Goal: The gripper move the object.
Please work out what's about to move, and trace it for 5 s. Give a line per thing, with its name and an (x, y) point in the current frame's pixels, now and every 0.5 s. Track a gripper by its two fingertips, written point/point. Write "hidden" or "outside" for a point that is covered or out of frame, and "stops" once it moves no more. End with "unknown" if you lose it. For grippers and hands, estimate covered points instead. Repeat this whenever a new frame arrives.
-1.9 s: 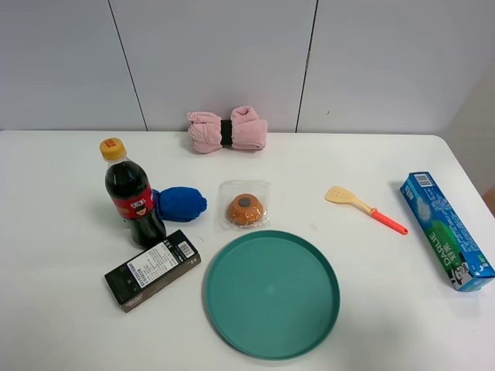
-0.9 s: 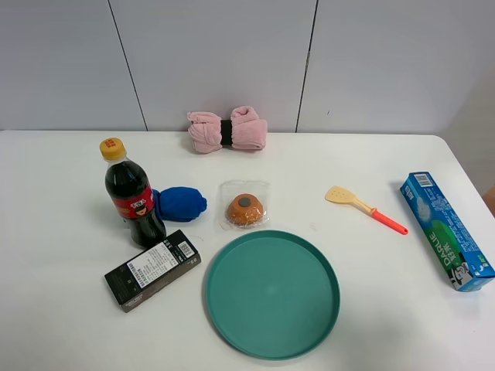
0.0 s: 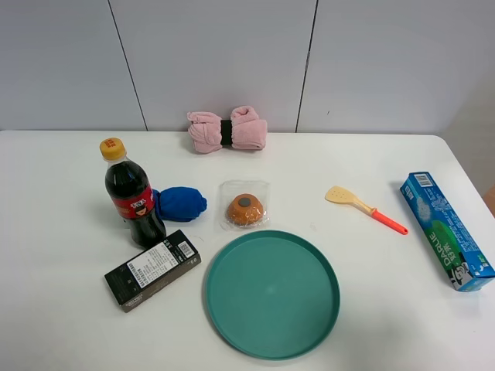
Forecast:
black robot gripper: outside outside outside outside (460, 170)/(458, 159) (437, 158)/(432, 146) (431, 168)/(425, 151) (428, 179)/(419, 161) (411, 195)/(402, 177) (388, 211)/(381, 196) (372, 220)/(367, 203)

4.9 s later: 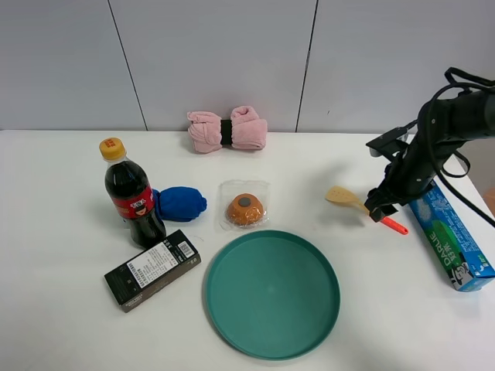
yellow spatula with orange handle: (366, 209) (366, 209) (366, 209) (363, 212) (364, 213) (364, 213) (364, 213) (369, 198) (358, 179) (332, 191) (303, 216)
black robot gripper: (375, 220)/(369, 203) (362, 221)/(359, 201) (358, 225)/(355, 203) (362, 222)/(349, 213) (364, 220)/(350, 214) (364, 220)/(349, 214) (364, 220)/(348, 214) (370, 205)/(353, 199) (360, 189)/(343, 186) (333, 207)/(318, 204) (302, 240)/(289, 236)

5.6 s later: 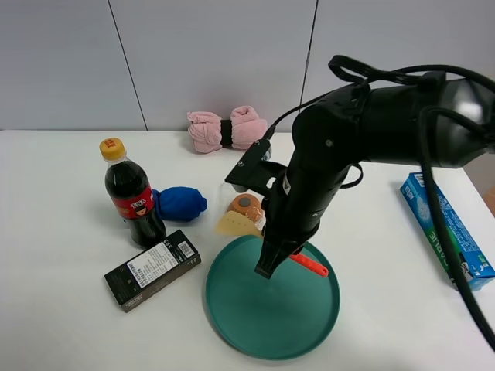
yellow spatula with orange handle: (271, 244) (264, 267) (267, 276) (266, 280) (265, 284) stops
black robot gripper: (268, 277)/(258, 271) (255, 295)/(246, 289) (254, 302)/(245, 294) (249, 295)/(235, 283) (243, 287)/(225, 271) (240, 273)/(219, 253) (264, 222)/(246, 206) (321, 165)/(307, 159) (390, 136)/(374, 131) (439, 115)/(421, 110) (476, 132)/(461, 127)

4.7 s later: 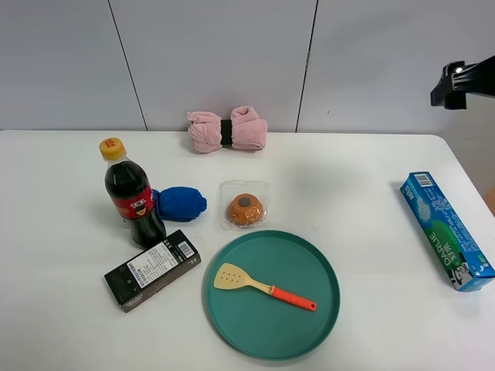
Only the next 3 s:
black robot gripper: (454, 107)/(435, 102) (488, 148)/(476, 142) (493, 226)/(492, 221) outside outside outside outside

